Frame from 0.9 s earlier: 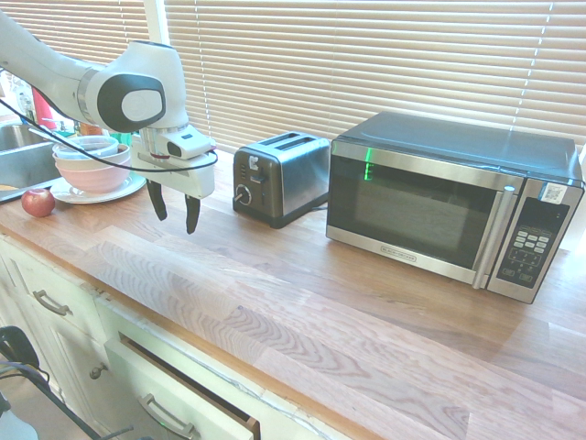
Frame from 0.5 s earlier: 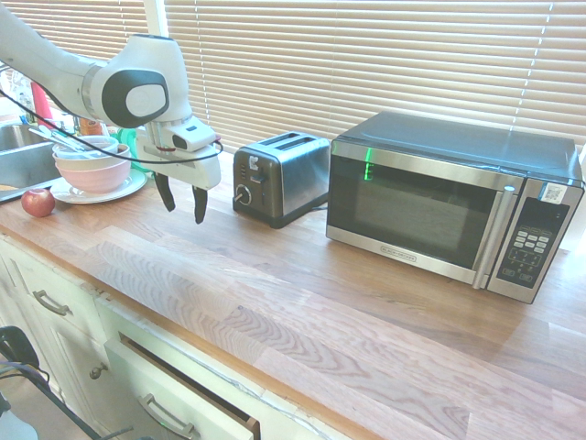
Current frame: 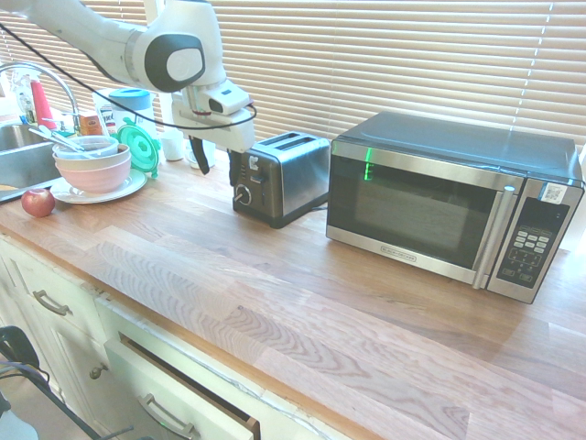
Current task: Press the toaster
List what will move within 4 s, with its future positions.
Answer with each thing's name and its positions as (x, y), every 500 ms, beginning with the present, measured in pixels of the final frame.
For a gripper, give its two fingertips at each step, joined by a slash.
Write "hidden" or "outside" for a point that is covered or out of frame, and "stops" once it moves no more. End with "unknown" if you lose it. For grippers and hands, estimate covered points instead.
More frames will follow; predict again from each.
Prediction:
black toaster lever: (257, 179) (257, 179) (259, 179) (262, 179) (264, 180) (264, 180) (264, 180) (264, 180) (264, 191)
gripper: (235, 179)/(209, 169) (262, 161)/(237, 150) (273, 162)/(248, 150) (277, 161)/(252, 150) (277, 161)/(258, 152) (270, 159)/(262, 155) (267, 158)/(267, 158) (268, 170)/(268, 170) (269, 183)/(269, 183)

